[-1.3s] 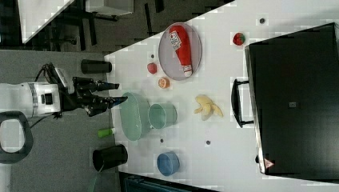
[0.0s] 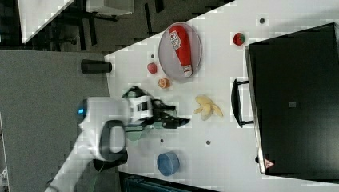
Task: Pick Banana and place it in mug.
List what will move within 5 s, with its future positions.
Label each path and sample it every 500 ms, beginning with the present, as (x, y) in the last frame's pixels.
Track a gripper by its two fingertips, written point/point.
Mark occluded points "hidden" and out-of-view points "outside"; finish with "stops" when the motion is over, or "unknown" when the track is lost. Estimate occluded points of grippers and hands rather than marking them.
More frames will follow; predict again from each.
peeled plush banana: (208, 107) (208, 107) (209, 103) (210, 95) stops
black robot gripper: (190, 120)/(176, 108) (201, 118)/(186, 109) (208, 114)/(194, 108) (211, 109)/(200, 107) (178, 113)/(168, 110) (143, 117)/(135, 114) (108, 121)/(102, 117) (117, 124)/(109, 117) (129, 126)/(120, 117) (141, 128)/(131, 116) (131, 135)/(121, 117)

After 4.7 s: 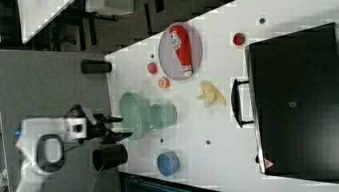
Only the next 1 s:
black robot gripper: (132, 134)/(122, 119) (130, 136)/(120, 115) (128, 138)/(118, 111)

